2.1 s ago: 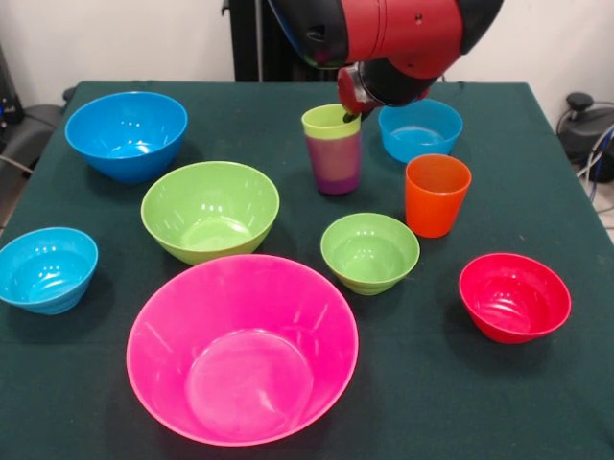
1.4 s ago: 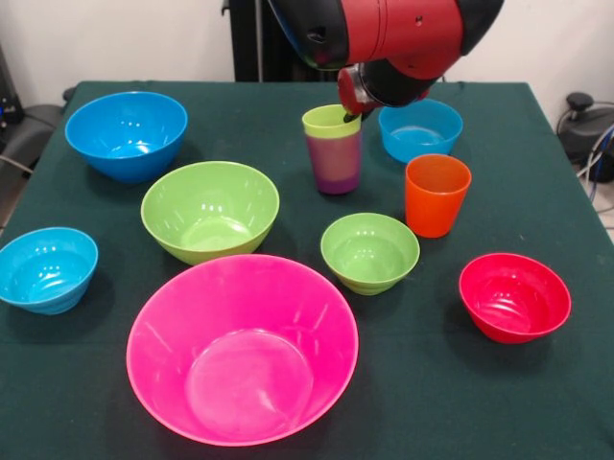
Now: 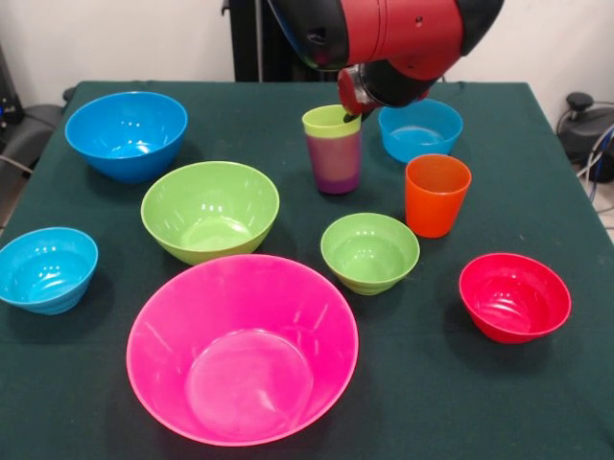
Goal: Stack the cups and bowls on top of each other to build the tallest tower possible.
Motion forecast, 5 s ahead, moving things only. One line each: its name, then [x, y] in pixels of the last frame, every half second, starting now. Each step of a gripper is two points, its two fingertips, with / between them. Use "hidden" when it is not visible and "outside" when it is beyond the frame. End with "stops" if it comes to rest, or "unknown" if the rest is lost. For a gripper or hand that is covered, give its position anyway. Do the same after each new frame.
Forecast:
green cup: [332, 142] [332, 142] [332, 142] [332, 142] [332, 142] [332, 142] [332, 142] [338, 150] stops
gripper: [359, 120]/[359, 120] [359, 120]/[359, 120] [359, 121]/[359, 121] [359, 121]/[359, 121] [359, 121]/[359, 121] [359, 121]/[359, 121] [359, 121]/[359, 121] [366, 120]/[353, 123] [379, 132]/[352, 139] stops

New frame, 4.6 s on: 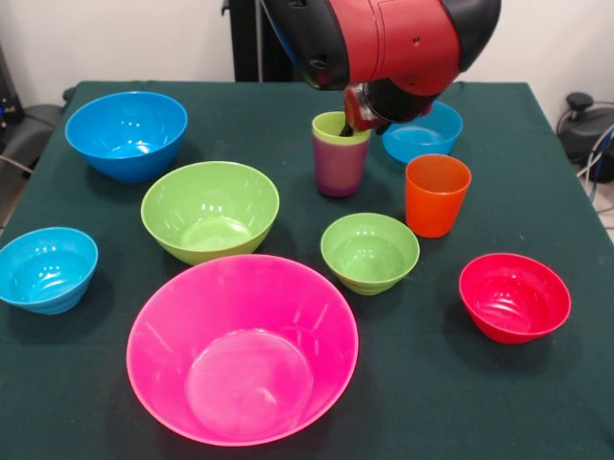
gripper: [379, 133]/[353, 140] [379, 133]/[353, 140] [380, 132]/[353, 138] [381, 92]/[352, 97] [376, 53]/[345, 56] [389, 41]/[357, 44] [412, 60]/[382, 65] [432, 58]/[404, 64] [424, 48]/[396, 54] [419, 47]/[391, 53] [423, 49]/[396, 55]

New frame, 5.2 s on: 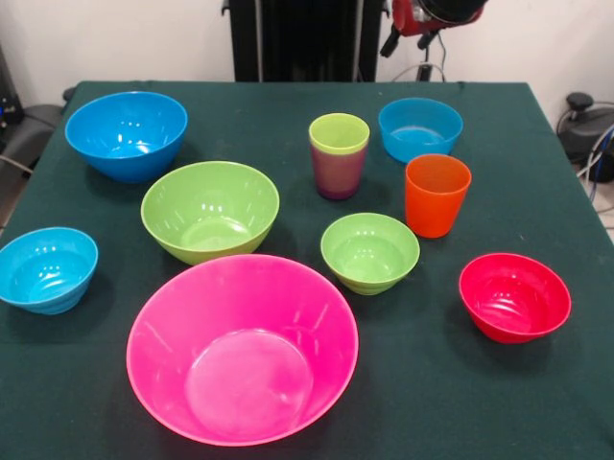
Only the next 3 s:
gripper: [422, 48]/[395, 53] [419, 43]/[392, 48] [415, 38]/[389, 42] [412, 45]/[385, 48] [406, 50]/[379, 53] [406, 50]/[380, 53] [420, 0]/[393, 1]

